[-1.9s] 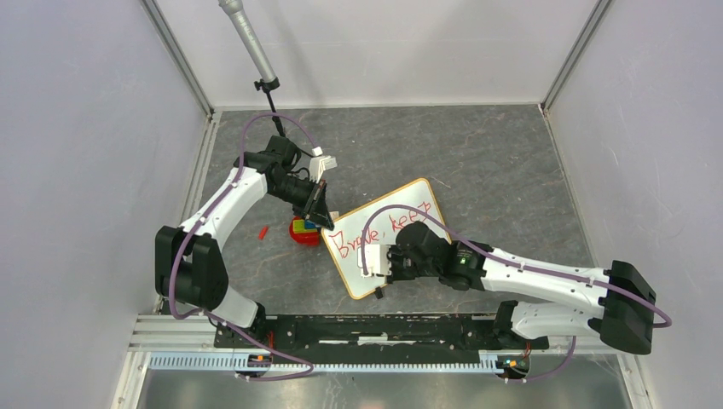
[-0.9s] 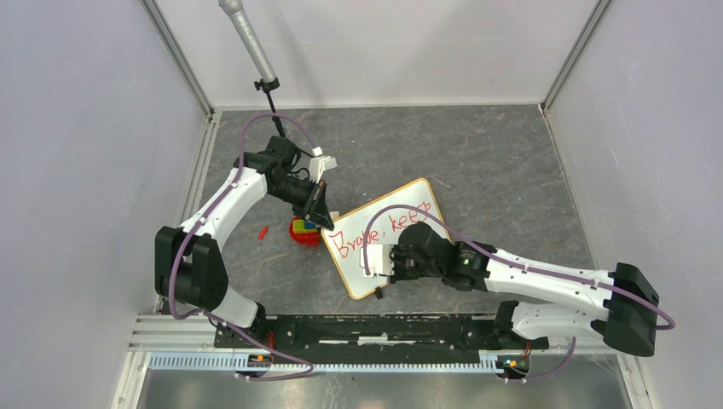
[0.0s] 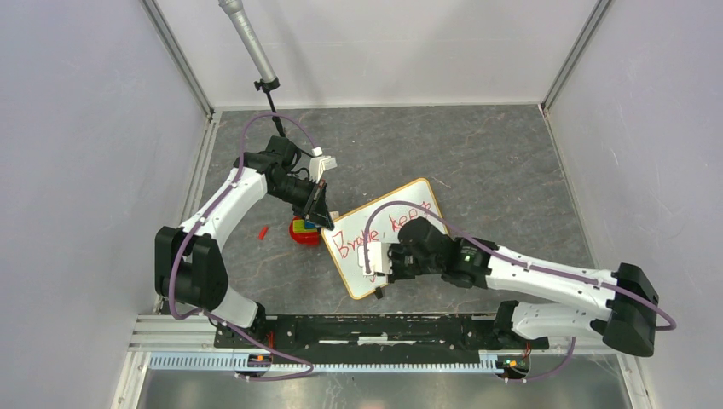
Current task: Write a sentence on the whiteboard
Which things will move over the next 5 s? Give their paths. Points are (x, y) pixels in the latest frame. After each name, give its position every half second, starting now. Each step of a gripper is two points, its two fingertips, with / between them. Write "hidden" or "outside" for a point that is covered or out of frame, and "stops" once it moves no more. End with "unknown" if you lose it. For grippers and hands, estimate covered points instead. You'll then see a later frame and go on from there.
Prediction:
white marker pen: (381, 271) (385, 266) (383, 266) (383, 266) (388, 259) (389, 258) (386, 259) (387, 263) (388, 263) (385, 261) (395, 253)
robot's right gripper: (381, 265)/(381, 262) (388, 259)/(388, 257) (387, 260)/(387, 257) (388, 263)/(388, 261) (390, 260)/(390, 257) (392, 256)/(392, 253) (390, 257)/(390, 255) (392, 260)/(392, 258) (396, 256)/(396, 254) (392, 256)/(392, 253) (396, 249)/(397, 247)

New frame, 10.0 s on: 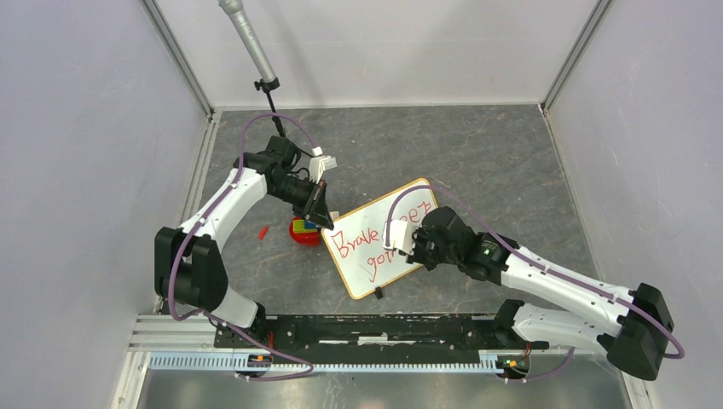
white marker pen: (402, 253) (403, 259) (408, 249) (406, 245) (403, 251) (404, 250) (404, 251) (402, 260) (399, 268) (407, 259) (407, 256)
robot's right gripper: (409, 248)/(410, 246) (411, 256)/(411, 253) (417, 245)/(418, 243) (414, 241)/(414, 239) (411, 249)/(411, 247) (416, 245)/(416, 243) (415, 241)/(416, 238) (416, 258)/(416, 256) (411, 268)/(411, 265) (417, 254)/(417, 252) (424, 256)/(424, 253)

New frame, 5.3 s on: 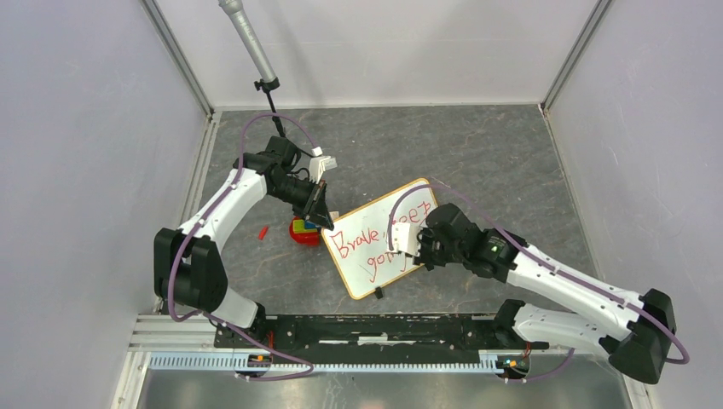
white marker pen: (407, 254) (416, 229) (427, 202) (424, 199) (423, 197) (407, 200) (391, 205) (385, 218) (380, 226) (378, 229) (376, 231)
red marker cap: (263, 232) (263, 232) (263, 232) hidden (263, 232) (295, 220) (327, 220) (337, 229) (343, 235) stops
robot's left gripper: (332, 227)/(333, 227) (318, 200)/(330, 207) (250, 214)/(268, 218) (255, 238)/(269, 244) (260, 235)/(263, 236) (279, 202)/(280, 203) (327, 229)/(327, 231) (337, 235)/(338, 237) (339, 238)/(339, 240) stops
robot's right gripper: (417, 249)/(417, 247) (410, 221)/(410, 218) (422, 199)/(424, 197) (418, 197)/(419, 195) (416, 194)/(418, 192) (406, 198)/(407, 196) (389, 206)/(389, 204) (381, 223)/(381, 221) (380, 223)/(380, 221) (377, 228)/(376, 226) (375, 230)/(375, 228)

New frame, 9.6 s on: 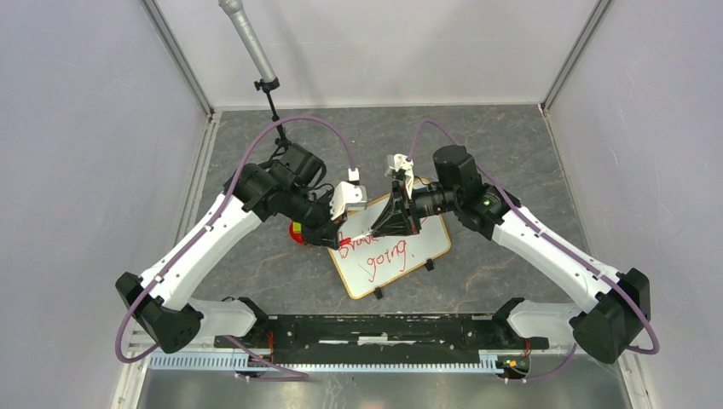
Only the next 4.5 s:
white marker pen: (372, 233) (371, 234) (372, 233) (376, 222) (377, 213) (377, 214) (378, 216) (378, 218) (381, 206) (382, 213)
red marker cap: (345, 241) (349, 242) (354, 240) (357, 227) (358, 217) (359, 218) (360, 219) (360, 221) (360, 212) (356, 219)
robot's left gripper: (340, 245)/(340, 246) (344, 244)/(345, 245) (350, 242)/(350, 243) (351, 230)/(352, 231) (344, 192)/(349, 209) (354, 207)/(358, 230) (361, 227)/(361, 229) (361, 229)/(362, 230) (356, 214)/(357, 216) (347, 217)/(347, 219)
robot's right gripper: (371, 232)/(371, 230) (370, 232)/(370, 230) (369, 232)/(369, 230) (373, 223)/(373, 221) (384, 207)/(384, 206) (379, 212)/(379, 211) (376, 217)/(376, 216) (375, 218)/(375, 217) (385, 204)/(386, 196) (404, 198)/(409, 179)

